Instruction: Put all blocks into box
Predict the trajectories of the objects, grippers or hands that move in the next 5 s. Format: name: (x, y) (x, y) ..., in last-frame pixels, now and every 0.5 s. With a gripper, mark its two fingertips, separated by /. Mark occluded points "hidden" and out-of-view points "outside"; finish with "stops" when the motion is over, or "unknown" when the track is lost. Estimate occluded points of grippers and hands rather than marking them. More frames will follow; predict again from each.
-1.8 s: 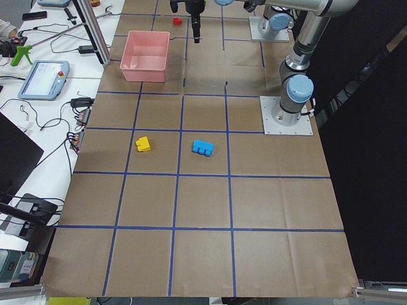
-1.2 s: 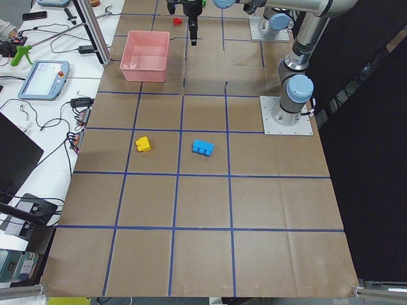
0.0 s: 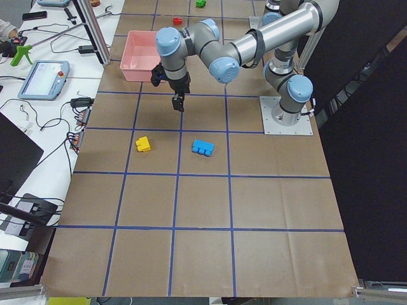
blue block: (203, 148) (203, 148) (203, 148) (203, 148) (203, 148) (202, 147) (199, 145) (196, 143) (177, 106) (158, 70) (153, 60)
right gripper: (180, 112)/(177, 105) (183, 125)/(183, 119) (187, 139)/(189, 132) (190, 144)/(193, 136) (192, 150)/(197, 141) (193, 152)/(198, 143) (190, 150)/(195, 141) (186, 148)/(191, 140) (168, 108)/(175, 102) (150, 68)/(159, 65) (141, 59)/(153, 56)

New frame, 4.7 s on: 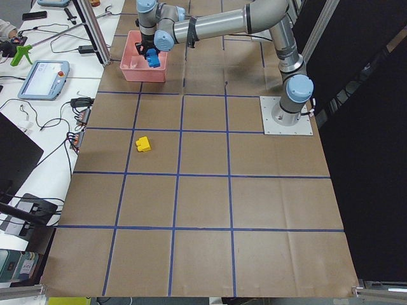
blue block: (152, 58) (154, 61) (156, 64) stops
yellow block: (143, 144) (143, 144) (143, 144) (143, 144) (143, 144) (143, 144) (145, 142) (146, 139) (147, 124) (148, 87) (153, 62)
green block: hidden hidden hidden hidden hidden (151, 46) (152, 49) (153, 52) (154, 55) hidden (154, 55)
right gripper: (144, 55)/(153, 53) (140, 61)/(153, 58) (136, 67)/(152, 64) (133, 88)/(151, 83) (131, 115)/(150, 108) (130, 143)/(149, 134) (133, 142)/(150, 133) (135, 141)/(151, 132) (137, 126)/(152, 118) (140, 89)/(152, 81) (146, 65)/(155, 57)
left gripper: outside outside outside outside outside (151, 50)/(151, 44) (154, 32)/(154, 27) (157, 15)/(157, 11) (159, 3)/(160, 0) outside (177, 13)/(176, 9)

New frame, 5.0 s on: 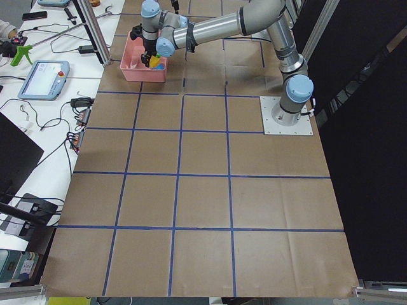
yellow block: (153, 62) (147, 64) (141, 66) (137, 67) stops
red block: hidden hidden hidden hidden (174, 16) (167, 23) (161, 29) (156, 33) stops
right gripper: (146, 65)/(155, 57) (151, 61)/(158, 53) (156, 58)/(161, 50) (167, 54)/(170, 47) (188, 50)/(188, 44) (189, 47)/(189, 41) (190, 44)/(191, 39) stops
left gripper: (177, 13)/(176, 9) outside outside outside (172, 18)/(173, 14) (165, 25)/(166, 20) (159, 32)/(158, 27) (154, 36)/(153, 31) (152, 37)/(152, 32) stops

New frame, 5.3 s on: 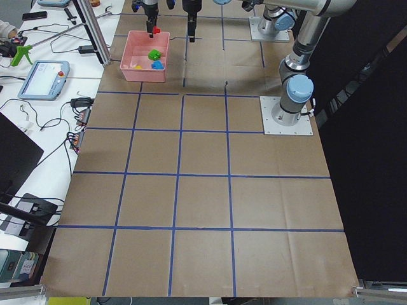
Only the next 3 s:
red block: (156, 30) (155, 36) (155, 42) (155, 46) stops

